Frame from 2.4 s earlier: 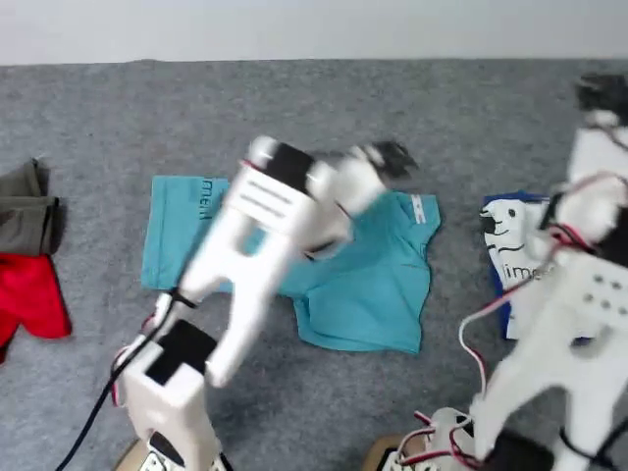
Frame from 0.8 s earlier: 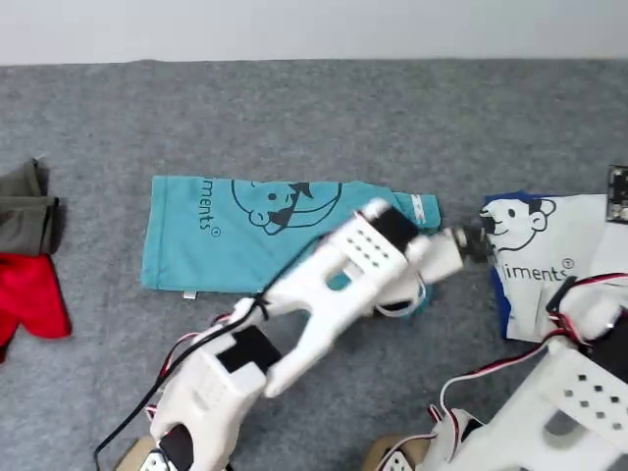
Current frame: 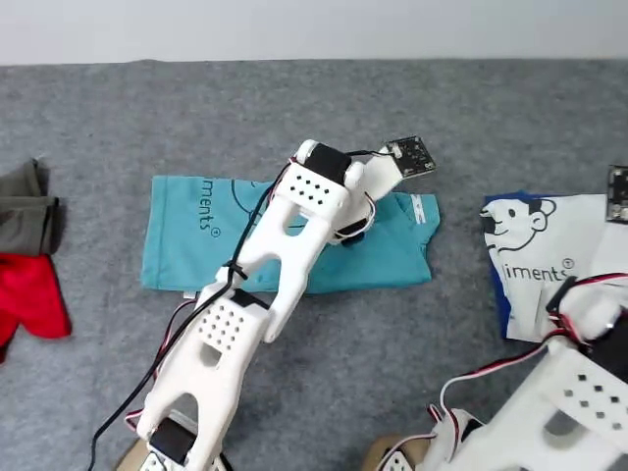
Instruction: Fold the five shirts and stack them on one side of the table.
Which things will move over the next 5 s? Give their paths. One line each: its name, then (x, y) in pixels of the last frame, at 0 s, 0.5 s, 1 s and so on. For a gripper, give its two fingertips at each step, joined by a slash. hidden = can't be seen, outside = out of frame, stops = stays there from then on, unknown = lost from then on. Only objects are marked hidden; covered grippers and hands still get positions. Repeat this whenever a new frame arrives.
teal printed shirt: (287, 236) (287, 236) (287, 236) (287, 236) (287, 236) (287, 236) (287, 236) (283, 235) (287, 235) (316, 236) (334, 238)
left gripper: (343, 243)/(332, 233) (343, 229)/(323, 215) (314, 264)/(298, 253) (289, 246)/(270, 235) (254, 222)/(229, 213) (170, 242)/(137, 235) (180, 252)/(145, 241) (157, 239)/(148, 237) (197, 217)/(188, 215) (307, 232)/(299, 228) (364, 248)/(356, 242)
right gripper: (559, 339)/(573, 345) (559, 339)/(573, 345) (559, 339)/(573, 345) (547, 353)/(561, 360) (535, 368)/(549, 375) stops

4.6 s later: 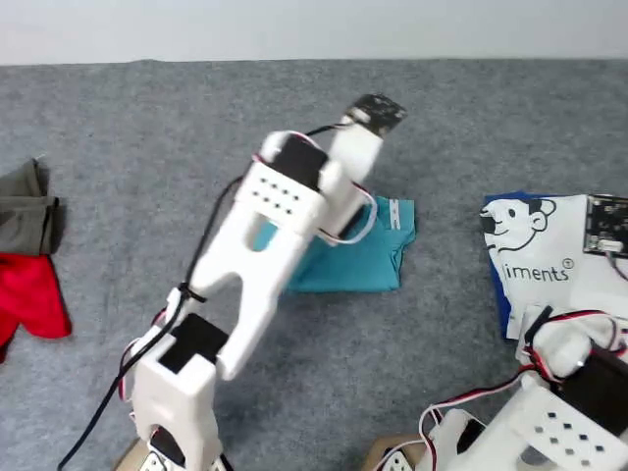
teal printed shirt: (322, 236) (336, 238) (344, 240) (350, 248) (353, 252) (353, 252) (346, 250) (334, 243) stops
left gripper: (329, 235)/(321, 231) (369, 248)/(360, 243) (392, 250)/(384, 244) (375, 254)/(365, 249) (355, 244)/(341, 239) (331, 210)/(312, 208) (307, 211)/(296, 208) (283, 205)/(272, 203) (341, 227)/(329, 222) (391, 258)/(380, 251) (386, 282)/(376, 277)

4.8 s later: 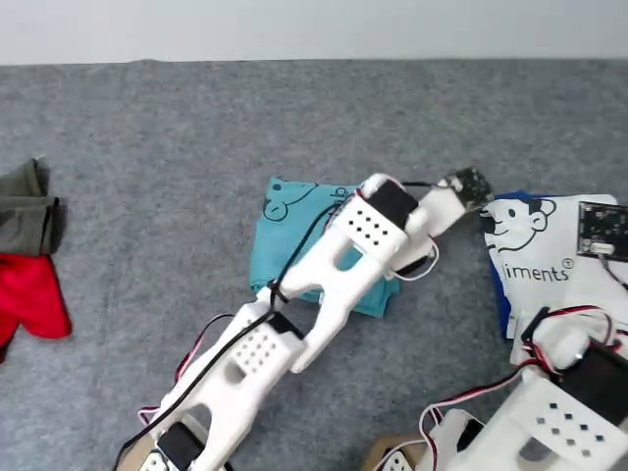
left gripper: (395, 276)/(387, 271) (372, 290)/(360, 287) (365, 301)/(355, 297) (371, 243)/(360, 236) (362, 233)/(352, 226) (281, 179)/(268, 174) (146, 213)/(132, 210) (82, 268)/(67, 268) (57, 289)/(41, 291) stops
right gripper: (531, 369)/(546, 376) (531, 369)/(546, 376) (531, 369)/(546, 376) (531, 369)/(546, 376) (531, 369)/(546, 376) (511, 358)/(527, 363) (449, 296)/(467, 292) (409, 247)/(431, 242) (391, 229)/(416, 223) (390, 226)/(414, 221) (394, 219)/(411, 217)

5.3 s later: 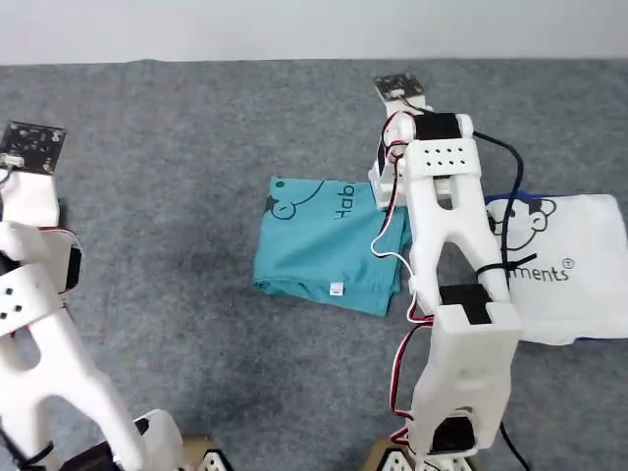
teal printed shirt: (333, 243) (333, 243) (333, 243) (360, 234) (378, 225) (375, 222) (375, 222) (373, 224) (375, 224) (427, 227) (491, 231)
right gripper: (395, 215)/(409, 214) (372, 237)/(425, 248) (371, 243)/(412, 247) (401, 227)/(422, 225) (416, 207)/(434, 201) (411, 192)/(446, 189) (383, 196)/(434, 216) (366, 224)/(422, 251) (373, 227)/(403, 240) (434, 229)/(453, 234) (506, 232)/(521, 232)

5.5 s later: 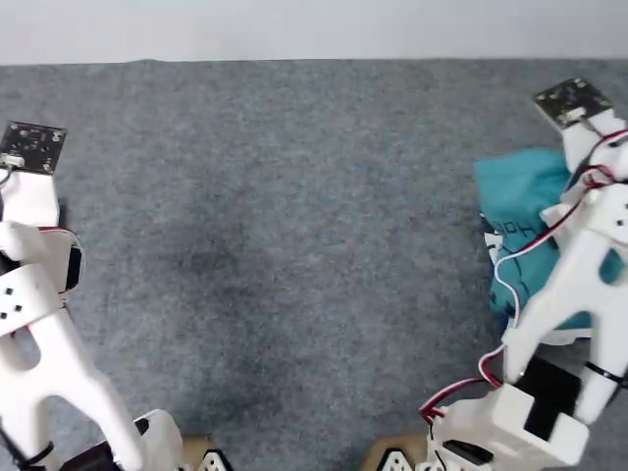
teal printed shirt: (554, 235) (566, 242) (576, 256) (579, 263) (575, 264) (574, 265) (570, 264) stops
left gripper: (62, 293)/(46, 295) (62, 293)/(46, 295) (62, 293)/(46, 295) (62, 293)/(46, 295) (62, 293)/(46, 295) (65, 296)/(49, 298) (66, 296)/(50, 298) (60, 307)/(39, 310) (53, 320)/(26, 325) (48, 330)/(18, 336) (54, 324)/(35, 329)
right gripper: (579, 235)/(589, 230) (595, 242)/(605, 237) (603, 246)/(618, 239) (583, 271)/(606, 269) (534, 300)/(564, 304) (552, 270)/(571, 270) (537, 248)/(552, 248) (522, 261)/(537, 262) (510, 281)/(526, 283) (505, 298)/(521, 302) (524, 308)/(539, 313)

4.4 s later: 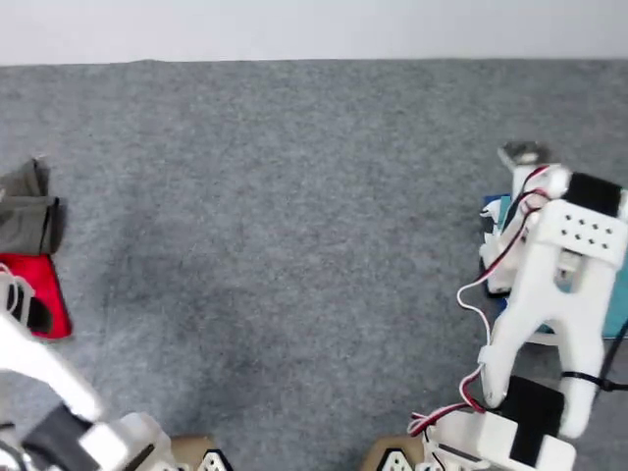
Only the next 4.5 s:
red shirt: (27, 297) (27, 297) (27, 297) (53, 259) (154, 243) (206, 244) (208, 243) (208, 243) (210, 233) (215, 227)
left gripper: (47, 331)/(15, 338) (53, 325)/(32, 330) (59, 319)/(49, 323) (50, 222)/(40, 224) (226, 209)/(214, 204) (310, 205)/(290, 196) (285, 205)/(255, 193) (265, 330)/(243, 312) (183, 284)/(171, 278) (161, 228)/(143, 229)
right gripper: (501, 296)/(517, 299) (520, 306)/(535, 311) (539, 316)/(553, 322) (523, 312)/(538, 318) (518, 310)/(533, 316) (516, 314)/(531, 320) (513, 320)/(528, 326) stops

